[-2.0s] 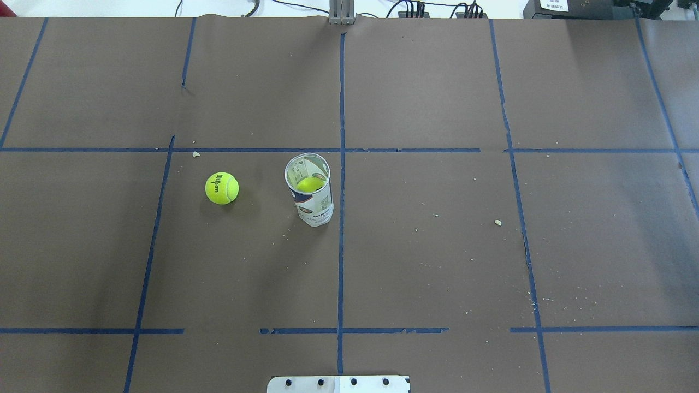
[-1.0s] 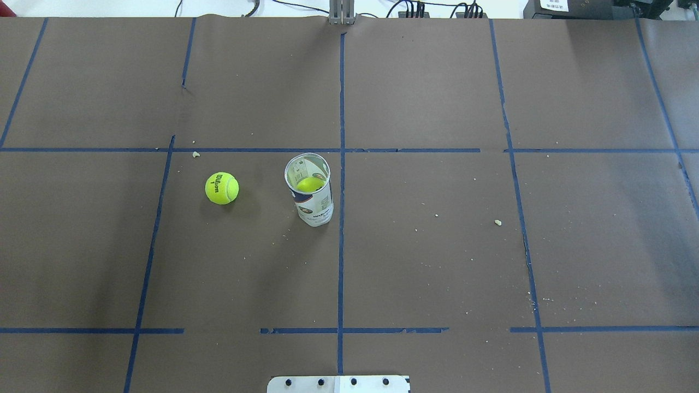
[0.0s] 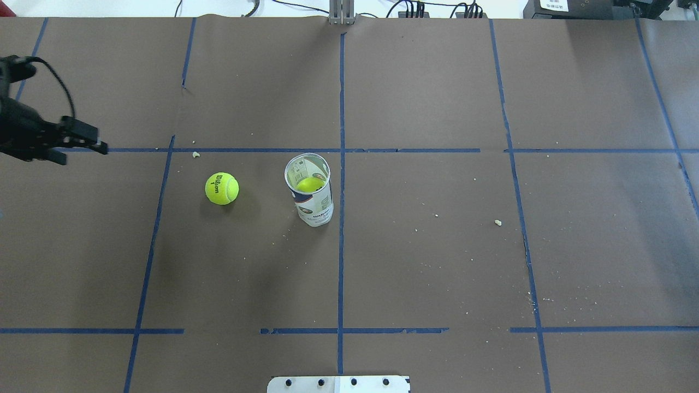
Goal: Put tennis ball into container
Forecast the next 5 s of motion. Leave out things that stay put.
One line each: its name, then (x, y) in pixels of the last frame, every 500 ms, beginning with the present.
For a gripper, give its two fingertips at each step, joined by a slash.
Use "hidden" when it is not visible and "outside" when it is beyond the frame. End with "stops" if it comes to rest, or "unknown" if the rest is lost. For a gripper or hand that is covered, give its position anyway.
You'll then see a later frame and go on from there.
yellow tennis ball: (222, 188) (222, 188) (222, 188) (222, 188) (222, 188) (222, 188) (225, 170) (245, 143) (285, 149) (312, 169) (309, 171)
robot's left gripper: (65, 160)/(103, 151) (155, 167)/(195, 154) (194, 185)/(234, 174) (201, 194)/(240, 185) (202, 199)/(240, 190) (205, 198)/(240, 190) (216, 179)/(243, 172) (218, 148)/(247, 132) (285, 169)/(316, 149) (299, 182)/(329, 163) (295, 183)/(326, 164)

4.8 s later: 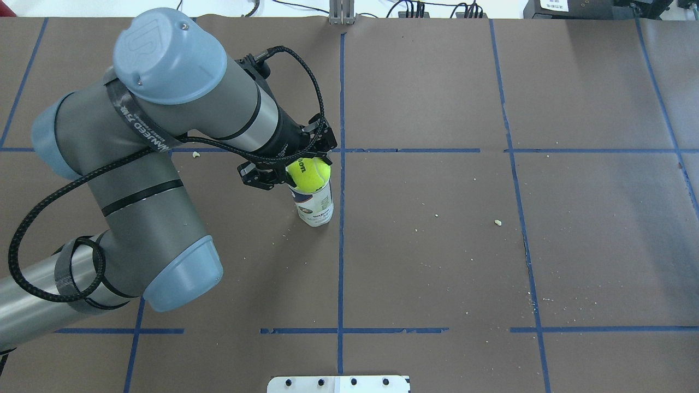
robot's left gripper: (297, 183)/(327, 164) (292, 184)/(324, 164) (283, 186)/(327, 159) (235, 157)/(281, 134) (53, 123)/(103, 123) outside outside stops

